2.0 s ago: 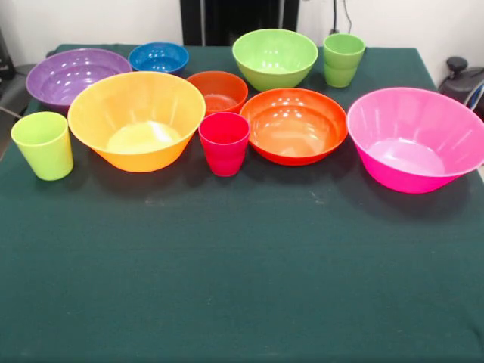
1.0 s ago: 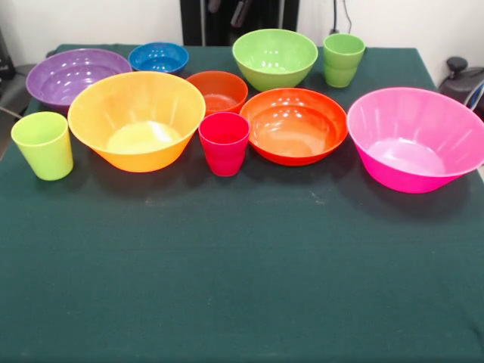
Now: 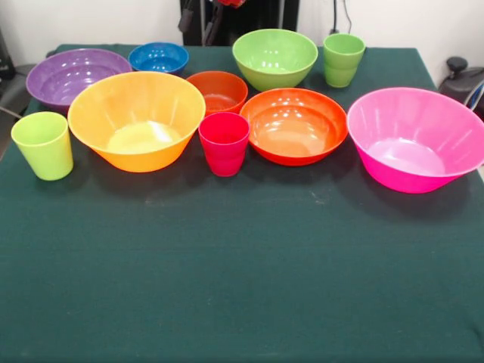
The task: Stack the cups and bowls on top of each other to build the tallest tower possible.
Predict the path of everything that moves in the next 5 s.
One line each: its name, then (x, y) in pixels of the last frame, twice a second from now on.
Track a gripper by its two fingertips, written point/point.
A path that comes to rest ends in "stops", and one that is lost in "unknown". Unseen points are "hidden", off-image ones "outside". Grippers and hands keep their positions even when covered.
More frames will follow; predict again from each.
green bowl: (275, 60) (275, 60) (275, 60) (275, 60) (275, 60) (274, 59) (269, 55) stops
gripper: (204, 42)/(187, 32) (220, 46)/(202, 37) (245, 47)/(227, 42) (251, 48)/(233, 43) (253, 47)/(236, 43) (254, 46)/(237, 42) (250, 43)/(233, 39) (240, 38)/(239, 38) stops

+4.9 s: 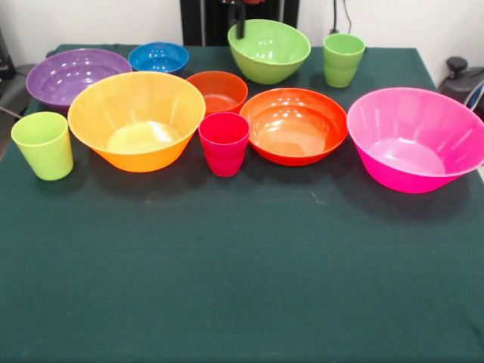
gripper: (238, 37)/(238, 37) (242, 37)/(233, 36) (245, 37)/(226, 34) (244, 37)/(225, 34) (236, 36)/(232, 35) (234, 36)/(234, 36) (237, 36)/(232, 36) (244, 37)/(225, 35) (243, 38)/(225, 36) (241, 43)/(222, 40) (242, 44)/(224, 42)

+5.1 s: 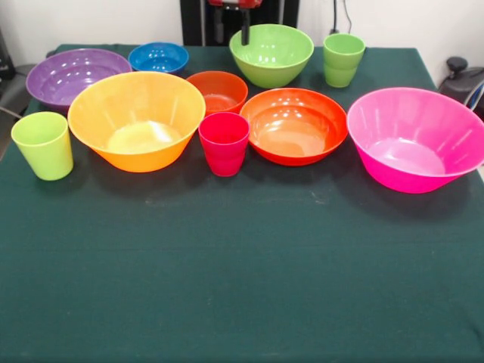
green bowl: (271, 56) (271, 56) (270, 55) (269, 55) (260, 46) (253, 11) (252, 1) (239, 0) hidden (80, 0) (39, 2)
gripper: (243, 44)/(224, 42) (239, 44)/(228, 43) (234, 43)/(234, 43) (233, 43)/(233, 43) (224, 24)/(224, 24) outside outside outside outside outside outside

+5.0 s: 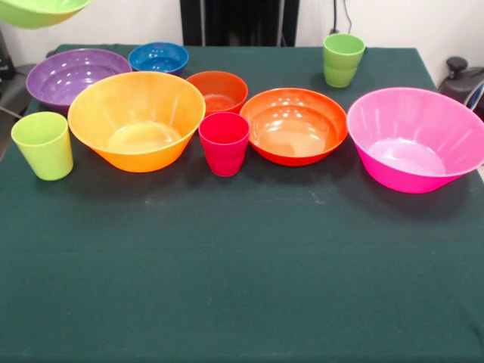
green bowl: (39, 2) (4, 24) (0, 66) (0, 107) hidden hidden hidden hidden hidden (0, 237) (0, 246)

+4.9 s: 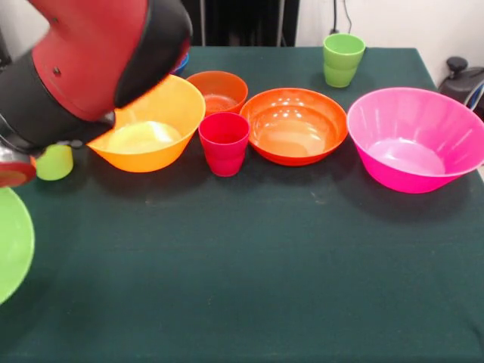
green bowl: (0, 244) (0, 248) (3, 247) (11, 252) (29, 264) (53, 267) (78, 230) (78, 215) (78, 234) (91, 244) (94, 237)
gripper: outside outside outside outside (21, 199)/(21, 199) (42, 205)/(42, 205) (71, 161)/(71, 161) (74, 140)/(74, 140) (66, 167)/(66, 167) (77, 192)/(77, 192) (76, 183)/(76, 183)

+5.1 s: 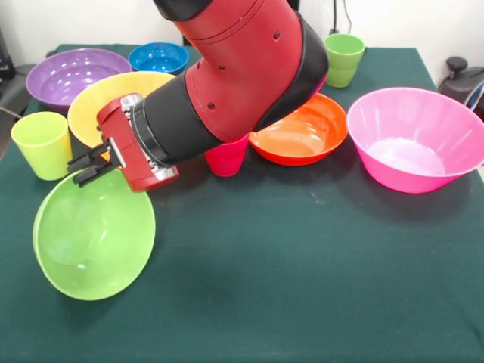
green bowl: (94, 233) (94, 221) (76, 207) (56, 196) (43, 196) (11, 222) (0, 246) (0, 285) (0, 292) (0, 296) (0, 303)
gripper: (76, 178)/(76, 178) (77, 166)/(77, 166) (63, 158)/(63, 158) (39, 143)/(39, 143) (29, 142)/(29, 142) outside outside outside outside outside outside

